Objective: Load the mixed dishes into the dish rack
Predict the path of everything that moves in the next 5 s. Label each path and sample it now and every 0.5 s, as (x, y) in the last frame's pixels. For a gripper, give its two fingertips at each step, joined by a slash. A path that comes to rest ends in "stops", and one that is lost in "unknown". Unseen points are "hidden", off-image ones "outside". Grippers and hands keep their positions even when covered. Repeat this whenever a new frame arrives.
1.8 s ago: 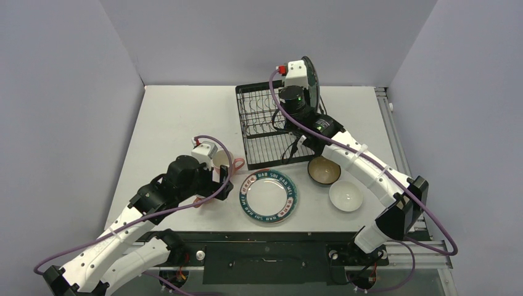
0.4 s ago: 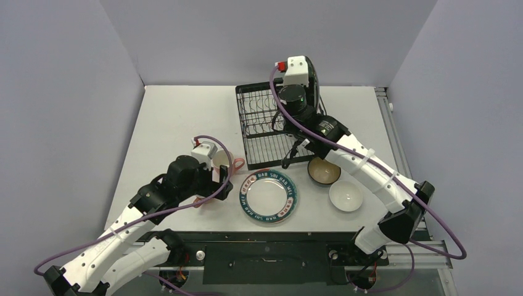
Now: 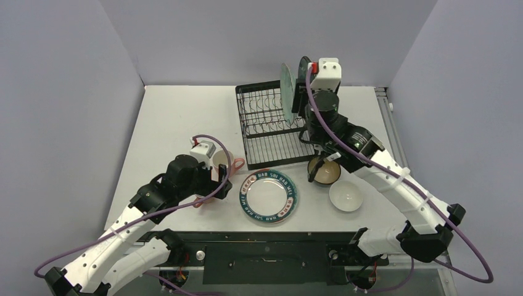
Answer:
robot's left gripper: (209, 178)/(231, 184) (217, 182)/(237, 189) (226, 190)/(246, 195) (231, 194)/(249, 196) (235, 198)/(248, 199) (235, 202)/(247, 202) (239, 202)/(244, 203) (240, 200)/(240, 200) (239, 200)/(239, 200) stops
robot's right gripper: (300, 90)/(314, 91) (308, 125)/(321, 125) (304, 157)/(315, 156) (300, 175)/(310, 175) (297, 185)/(306, 185) (294, 186)/(302, 187) (294, 188)/(302, 188) (293, 188)/(301, 188) (288, 192)/(296, 192) (283, 197)/(291, 198) (279, 199)/(286, 199)

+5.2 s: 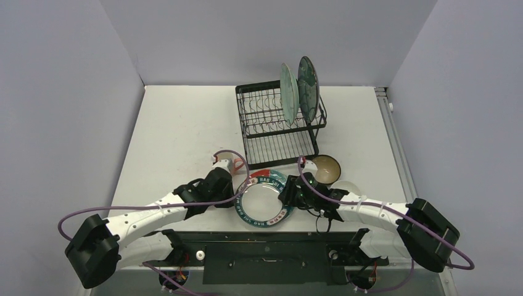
white plate with green lettered rim: (262, 202) (262, 201) (263, 202) (263, 202) (262, 201) (263, 200) (264, 202) (269, 201) (274, 199) (275, 197) (276, 187)
robot's left gripper: (236, 200)/(236, 200) (235, 199)/(235, 199) (236, 200)/(236, 200) (237, 200)/(237, 200) (237, 200)/(237, 200) (236, 201)/(237, 201) (236, 203)/(239, 203) (231, 203)/(242, 204) (229, 189)/(247, 192) (213, 181)/(236, 186) (207, 182)/(230, 188)
robot's right gripper: (279, 198)/(285, 199) (279, 197)/(284, 199) (279, 199)/(284, 202) (276, 200)/(280, 202) (278, 201)/(278, 201) (278, 200)/(278, 200) (279, 200)/(279, 200) (285, 199)/(285, 199) (290, 195)/(290, 195) (291, 190)/(291, 190) (292, 179)/(292, 179)

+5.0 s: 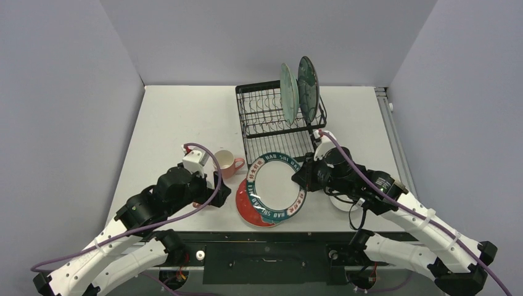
white plate with green lettered rim: (276, 186) (275, 158) (275, 129) (272, 108) (268, 95) (265, 96) (261, 96) (267, 94) stops
robot's right gripper: (292, 177)/(292, 177) (293, 151)/(293, 151) (294, 125)/(294, 125) (289, 104)/(289, 104) (286, 92)/(286, 92) (274, 93)/(274, 93) (271, 94)/(271, 94) (278, 87)/(278, 87) stops

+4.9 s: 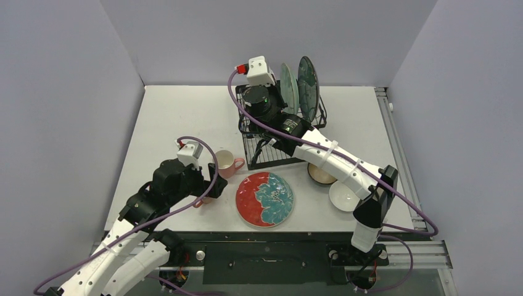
robot's left gripper: (204, 177)/(226, 180) (204, 177)/(225, 180) (203, 177)/(225, 180) (204, 177)/(225, 180) (204, 177)/(225, 180) (206, 178)/(227, 181) (213, 183)/(234, 186) (229, 198)/(249, 201) (230, 204)/(248, 204) (233, 212)/(245, 210) (238, 212)/(243, 211)
robot's right gripper: (277, 85)/(277, 85) (275, 88)/(275, 88) (275, 94)/(275, 94) (272, 100)/(276, 99) (269, 102)/(279, 101) (285, 110)/(297, 110) (303, 141)/(313, 140) (297, 168)/(307, 167) (295, 186)/(305, 186) (289, 187)/(298, 188) (288, 190)/(297, 191)

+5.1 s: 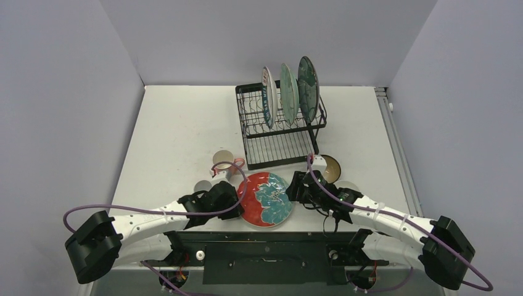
red and teal floral plate: (265, 200) (268, 201) (273, 204) (275, 205) (275, 205) (275, 205) (276, 204) (277, 204) (282, 204) (287, 204) (291, 200)
robot's left gripper: (239, 211)/(243, 210) (242, 208)/(243, 208) (245, 207)/(246, 206) (247, 206)/(248, 206) (247, 206)/(248, 206) (248, 206)/(248, 206) (248, 205)/(249, 205) (248, 206)/(250, 205) (241, 209)/(248, 208) (235, 206)/(248, 205) (231, 196)/(248, 197)
robot's right gripper: (287, 191)/(296, 192) (288, 194)/(297, 195) (291, 200)/(300, 201) (289, 201)/(298, 203) (288, 201)/(295, 203) (286, 205)/(290, 207) (287, 204)/(288, 204) (289, 202)/(290, 203) (295, 201)/(296, 202) (301, 201)/(302, 202) (304, 195)/(306, 195)

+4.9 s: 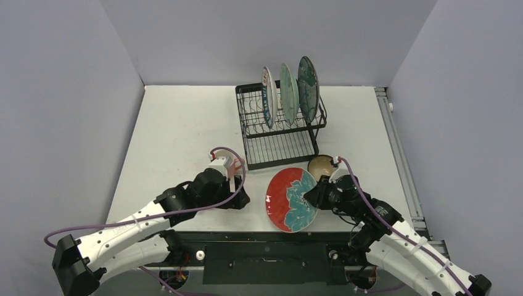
red and teal floral plate: (292, 200) (285, 198) (280, 186) (271, 156) (262, 131) (256, 113) (252, 94) (245, 95) (249, 86) (252, 83) hidden
robot's left gripper: (231, 197)/(248, 198) (219, 188)/(240, 192) (211, 184)/(233, 190) (207, 182)/(229, 186) (205, 181)/(227, 184) (203, 180)/(225, 182) (201, 179)/(224, 181) stops
robot's right gripper: (304, 196)/(305, 196) (298, 192)/(299, 192) (292, 180)/(293, 180) (284, 151)/(286, 151) (275, 128)/(277, 127) (267, 110)/(270, 110) (264, 94)/(266, 94) (255, 91)/(257, 91) (259, 79)/(262, 78) (261, 77)/(263, 77) (263, 74)/(265, 74)

